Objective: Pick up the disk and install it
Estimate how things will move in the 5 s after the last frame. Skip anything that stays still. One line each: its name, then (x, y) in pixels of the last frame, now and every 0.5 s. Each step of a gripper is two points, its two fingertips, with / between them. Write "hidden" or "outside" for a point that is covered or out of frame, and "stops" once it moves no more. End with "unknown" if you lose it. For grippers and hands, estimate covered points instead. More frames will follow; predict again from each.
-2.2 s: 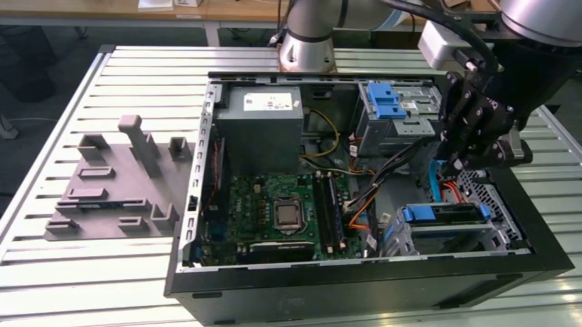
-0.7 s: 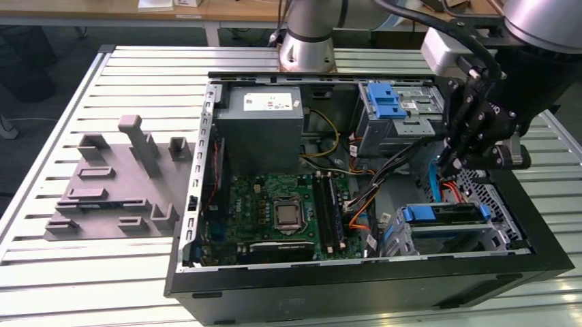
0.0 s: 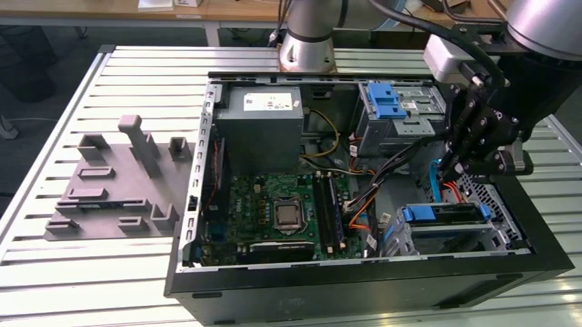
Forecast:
gripper: (448, 169)/(451, 174) (447, 172)/(449, 177) (447, 172)/(449, 178) (445, 169)/(450, 179) (446, 167)/(450, 177) (448, 167)/(453, 177) (450, 170)/(455, 180) (452, 176)/(454, 180) (454, 179)/(456, 183) (454, 187)/(456, 191) (454, 191)/(457, 195)

